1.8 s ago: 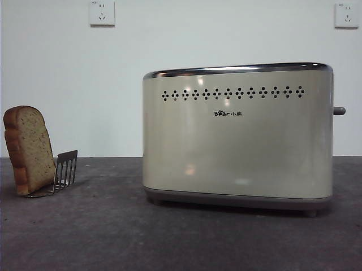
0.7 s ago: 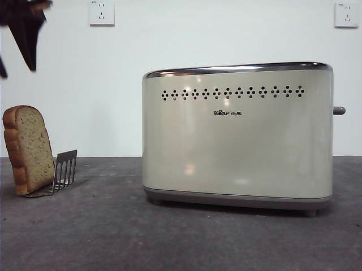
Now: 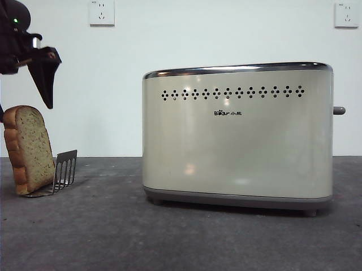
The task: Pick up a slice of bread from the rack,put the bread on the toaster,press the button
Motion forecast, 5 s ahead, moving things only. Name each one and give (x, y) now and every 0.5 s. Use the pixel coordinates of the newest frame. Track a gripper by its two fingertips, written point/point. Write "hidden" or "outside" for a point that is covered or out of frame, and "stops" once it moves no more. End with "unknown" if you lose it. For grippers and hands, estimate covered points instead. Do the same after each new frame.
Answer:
slice of bread: (29, 150) (28, 150) (28, 150) (29, 150) (31, 145) (40, 101) hidden hidden (218, 18) (221, 43) (225, 56)
left gripper: (50, 108)/(3, 122) (41, 115)/(14, 121) (34, 119)/(21, 119) (34, 119)/(25, 119) (36, 113)/(26, 113) (39, 69)/(29, 70) outside outside outside outside (218, 24)/(215, 25)

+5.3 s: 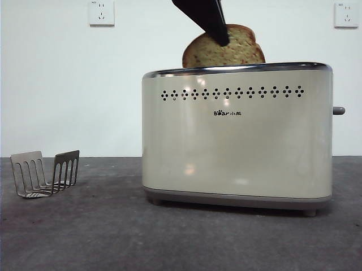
slice of bread: (227, 72) (234, 75) (234, 71) (234, 71) (234, 71) (231, 81) (231, 94) (233, 105) (234, 107) (235, 103) (237, 89)
grey toaster lever: (339, 111) (339, 111) (339, 111) (339, 111) (339, 111) (339, 123) (338, 138) (338, 152) (338, 154) (338, 147) (339, 124)
left gripper: (225, 45)/(222, 46) (238, 48)/(234, 50) outside outside outside outside outside outside outside outside outside
right gripper: outside outside outside (351, 55)/(353, 58) (338, 90)/(340, 92) (332, 116)/(334, 118) (332, 130)/(334, 133) (331, 143)/(333, 146) (330, 145)/(333, 148) (332, 138)/(335, 141) (340, 112)/(343, 114)

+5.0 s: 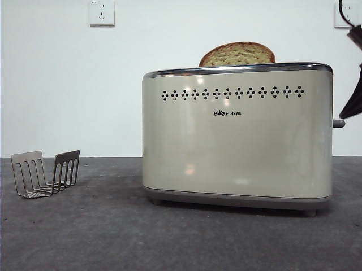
right gripper: (339, 116)/(342, 118) (351, 21)/(354, 24) outside outside outside outside outside outside outside outside outside

